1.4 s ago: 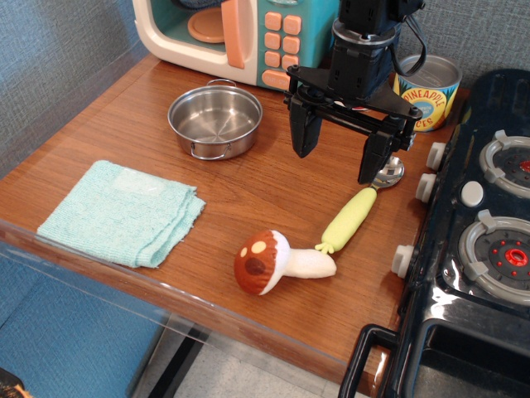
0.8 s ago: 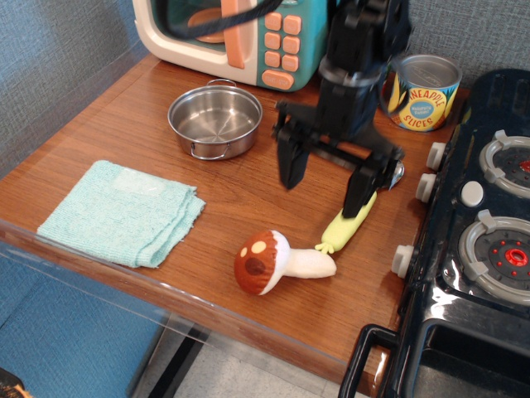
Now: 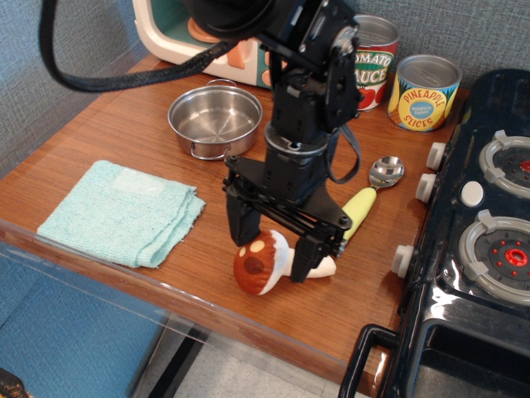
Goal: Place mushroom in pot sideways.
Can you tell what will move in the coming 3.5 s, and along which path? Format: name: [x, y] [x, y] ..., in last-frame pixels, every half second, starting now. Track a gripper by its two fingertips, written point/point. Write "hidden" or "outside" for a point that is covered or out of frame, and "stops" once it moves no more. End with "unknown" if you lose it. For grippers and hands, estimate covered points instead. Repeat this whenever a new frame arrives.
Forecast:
plush mushroom with brown cap: [280, 263] [282, 257] [284, 251] [269, 149] [246, 114] [234, 115] [221, 116] [215, 116]
spoon with yellow-green handle: [359, 206] [359, 206] [359, 206] [357, 196] stops
black robot gripper: [243, 245]/[297, 280] [244, 243]/[288, 271] [245, 241]/[279, 261] [232, 145]/[265, 158] [211, 112]/[244, 124] [197, 103]/[238, 116] [184, 95]/[231, 109] [182, 81]/[234, 96]

